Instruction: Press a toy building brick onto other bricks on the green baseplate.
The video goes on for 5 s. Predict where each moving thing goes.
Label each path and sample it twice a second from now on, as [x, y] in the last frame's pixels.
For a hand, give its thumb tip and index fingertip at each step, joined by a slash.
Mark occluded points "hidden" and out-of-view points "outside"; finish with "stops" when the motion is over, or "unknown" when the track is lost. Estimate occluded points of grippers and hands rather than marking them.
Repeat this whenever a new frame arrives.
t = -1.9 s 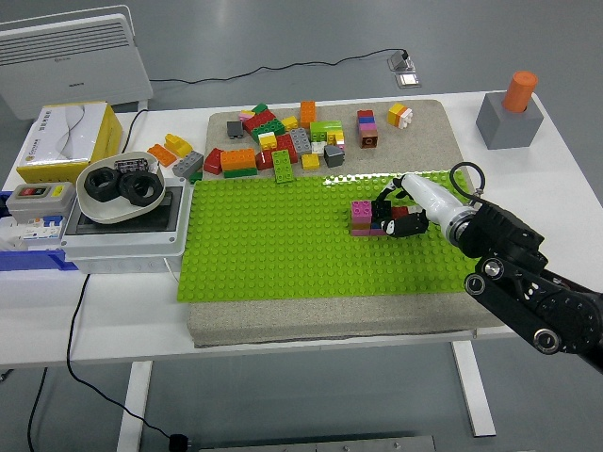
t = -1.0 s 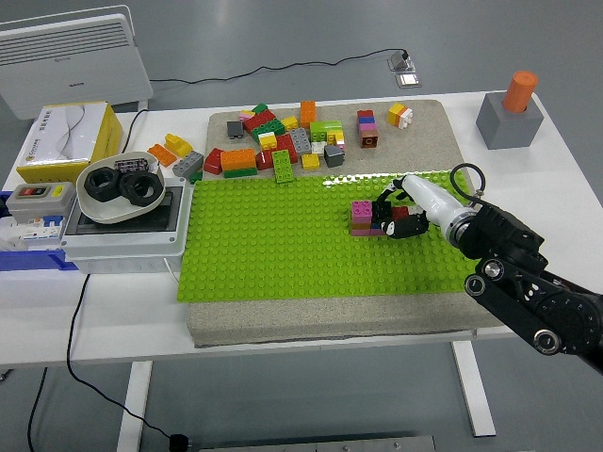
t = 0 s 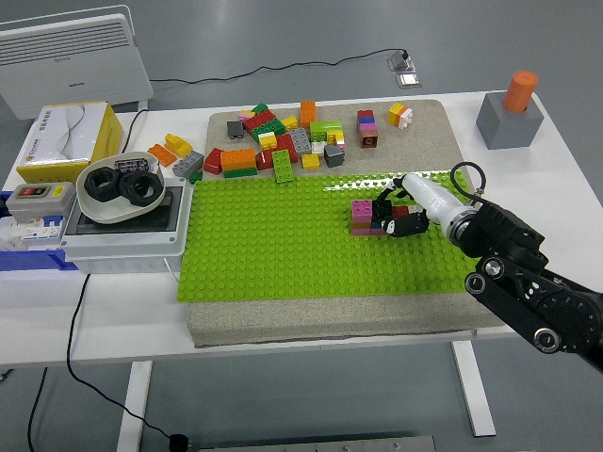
white and black robot hand: [383, 223]/[378, 202] [383, 223]/[378, 201] [383, 222]/[378, 201] [383, 223]/[378, 201] [383, 224]/[378, 202] [383, 223]/[379, 201] [383, 225]/[380, 194] [379, 230]/[381, 186] [375, 222]/[384, 170] [369, 194]/[379, 144] [359, 182]/[386, 106]

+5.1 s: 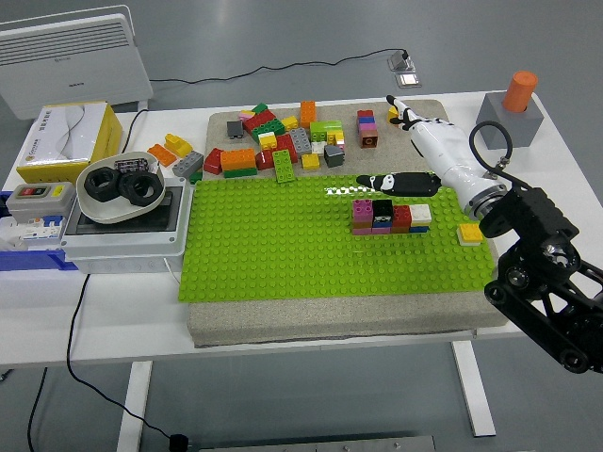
white and black robot hand: [357, 180]/[388, 98] [363, 215]/[381, 169] [367, 227]/[388, 191] [361, 236]/[383, 200] [362, 242]/[385, 201] [363, 243]/[385, 202] [363, 239]/[385, 200] [365, 215]/[387, 182] [432, 192]/[453, 169] [451, 189]/[470, 165] [466, 192]/[474, 168]

